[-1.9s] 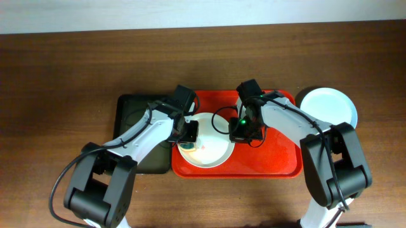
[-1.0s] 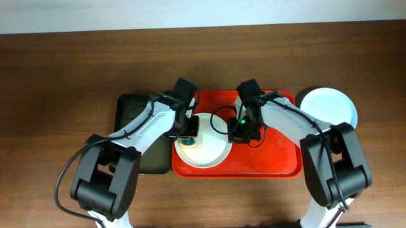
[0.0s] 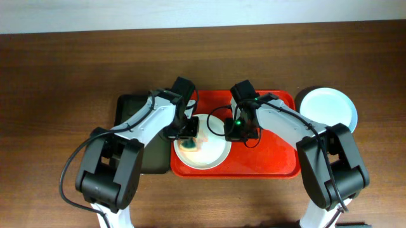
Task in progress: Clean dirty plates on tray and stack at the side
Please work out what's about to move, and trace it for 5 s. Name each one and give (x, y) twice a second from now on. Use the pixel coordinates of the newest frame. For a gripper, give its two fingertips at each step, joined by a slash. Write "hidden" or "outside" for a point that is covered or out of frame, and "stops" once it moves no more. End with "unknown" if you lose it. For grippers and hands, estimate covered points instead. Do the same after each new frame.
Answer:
green and yellow sponge: (189, 138) (160, 129) (150, 141) (150, 140) (150, 141) (150, 141) (155, 143) (176, 140) (190, 139) (191, 138) (193, 136)
robot's left gripper: (191, 139)/(191, 139) (162, 126)/(162, 126) (141, 139)/(156, 138) (147, 135)/(154, 135) (148, 137)/(154, 137) (147, 141)/(151, 140) (150, 135)/(150, 135) (161, 126)/(161, 126) (191, 140)/(191, 140) (204, 138)/(204, 138) (187, 139)/(187, 139)

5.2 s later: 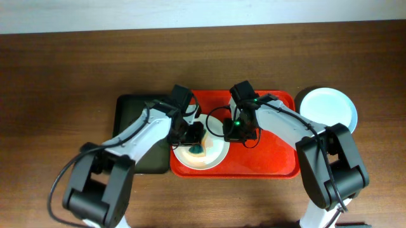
white plate: (201, 142) (200, 142) (200, 142) (200, 142) (200, 142) (200, 142) (200, 142) (202, 142) (183, 126) (160, 107) (141, 83)
green and yellow sponge: (198, 142) (154, 127) (153, 138) (154, 142) (152, 138) (139, 135) stops
robot's left gripper: (199, 143)/(199, 143) (150, 122)/(150, 122) (154, 137)/(154, 137) (167, 146)/(167, 146) (153, 137)/(153, 137) (134, 137)/(146, 135) (91, 112)/(122, 100) stops
robot's right gripper: (226, 140)/(227, 140) (226, 140)/(227, 140) (226, 140)/(227, 140) (226, 140)/(227, 140) (223, 140)/(230, 141) (223, 140)/(230, 140) (221, 140)/(230, 141) (226, 139)/(226, 139) (229, 110)/(230, 110) (190, 105)/(190, 105) (173, 77)/(173, 77)

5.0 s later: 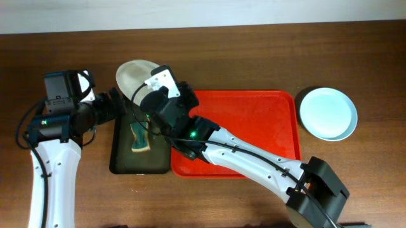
white plate: (141, 83) (126, 72) (135, 72) (145, 74) (211, 86) (290, 102) (324, 113) (326, 116) (327, 113) stops
robot's right gripper: (173, 77)/(173, 77) (156, 64)/(156, 64) (159, 63)/(159, 63) (170, 67)/(170, 66) (198, 90)/(198, 90) (310, 110)/(311, 110) (369, 137)/(369, 137) (337, 131)/(356, 147) (311, 132)/(312, 132) (310, 134)/(312, 135) (300, 123)/(329, 133)

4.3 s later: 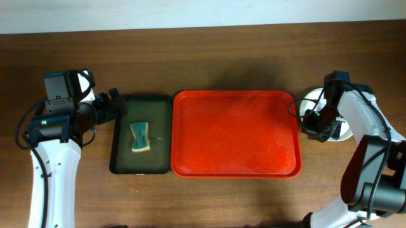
robot's right gripper: (309, 137)/(309, 137) (300, 123)/(329, 133) (300, 123)/(329, 133) (314, 108)/(347, 119) (334, 112)/(375, 124) (314, 130)/(358, 130) (330, 169)/(377, 158) (334, 166)/(378, 152) (314, 136)/(354, 127) (284, 133)/(317, 130) (275, 141)/(308, 135)

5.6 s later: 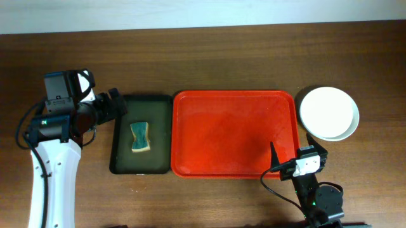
robot's left gripper: (90, 112)/(122, 100) (90, 112)/(122, 100) (80, 109)/(114, 97) (57, 122)/(98, 108) (82, 160)/(117, 148) (43, 129)/(95, 130) (35, 146)/(92, 154) (59, 144)/(108, 153) (95, 134)/(132, 138) (109, 143)/(143, 145) (104, 144)/(139, 144)

